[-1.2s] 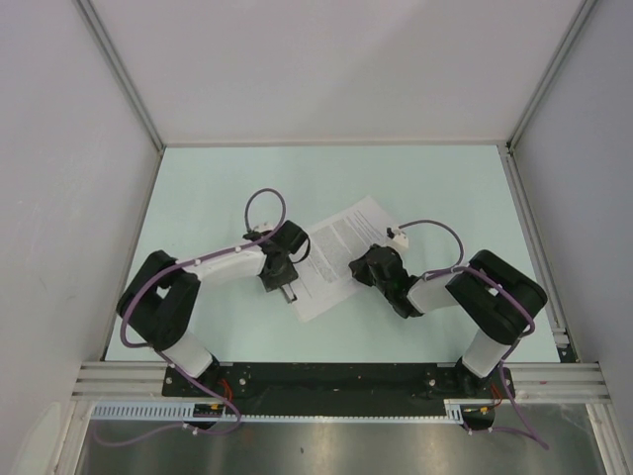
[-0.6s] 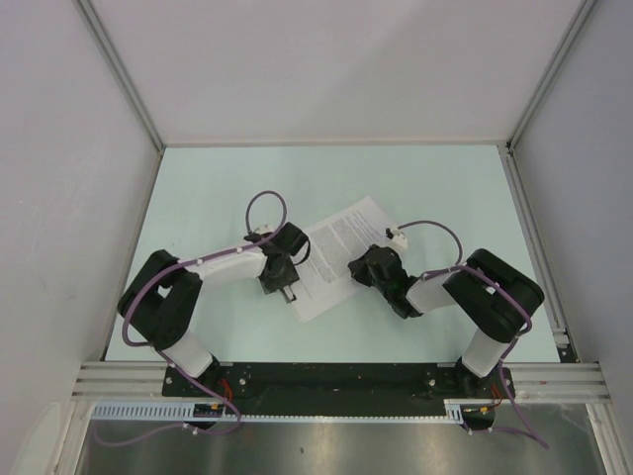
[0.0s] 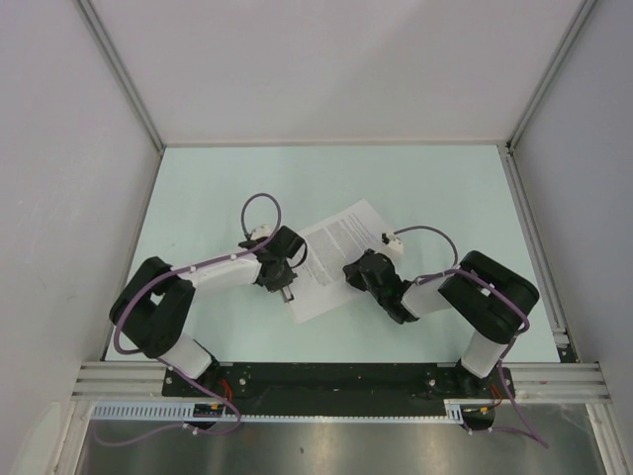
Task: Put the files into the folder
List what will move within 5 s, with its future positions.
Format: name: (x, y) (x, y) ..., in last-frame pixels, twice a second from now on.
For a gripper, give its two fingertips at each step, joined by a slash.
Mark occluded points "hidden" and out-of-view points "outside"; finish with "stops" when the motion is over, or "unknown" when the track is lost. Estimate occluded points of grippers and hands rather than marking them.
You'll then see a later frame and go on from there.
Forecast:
clear clipboard folder with printed sheets: (334, 260) (333, 262) (333, 263) (332, 263) (331, 264) (331, 267) (332, 268) (334, 266) (334, 266) (322, 260) (300, 254)
robot's left gripper: (284, 284)/(285, 284) (282, 284)/(284, 283) (282, 284)/(284, 282) (281, 285)/(283, 283) (281, 285)/(283, 283) (261, 281)/(291, 269) (276, 261)/(305, 261) (289, 313)/(304, 312) (325, 323)/(339, 324) (300, 296)/(316, 289) (244, 272)/(258, 256)
robot's right gripper: (346, 268)/(346, 268) (342, 273)/(342, 273) (339, 277)/(339, 277) (337, 277)/(337, 277) (333, 278)/(333, 278) (324, 273)/(347, 280) (371, 274)/(404, 276) (354, 218)/(379, 219) (301, 219)/(319, 213) (313, 225)/(330, 220) (296, 225)/(314, 225)

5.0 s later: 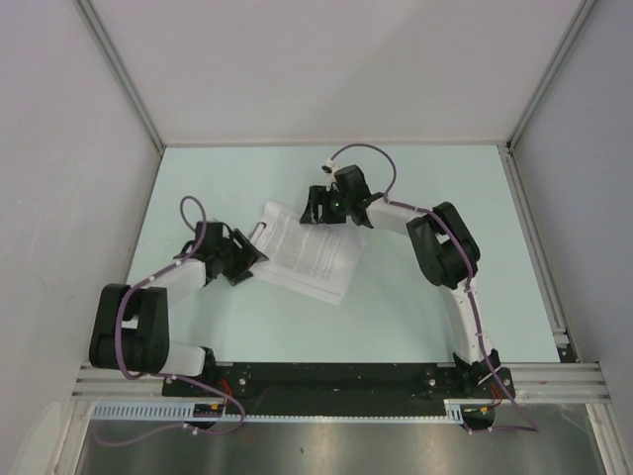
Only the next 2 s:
clear clipboard folder with printed sheets: (304, 252) (271, 273) (259, 286) stops
robot's left gripper: (251, 273)/(266, 258) (208, 267)/(220, 247) (207, 252)/(223, 235) (217, 191)/(242, 191) (206, 155)/(231, 175)
robot's right gripper: (301, 224)/(319, 223) (240, 266)/(258, 270) (284, 251)/(308, 248) (338, 227)/(372, 218) (438, 194)/(477, 191)

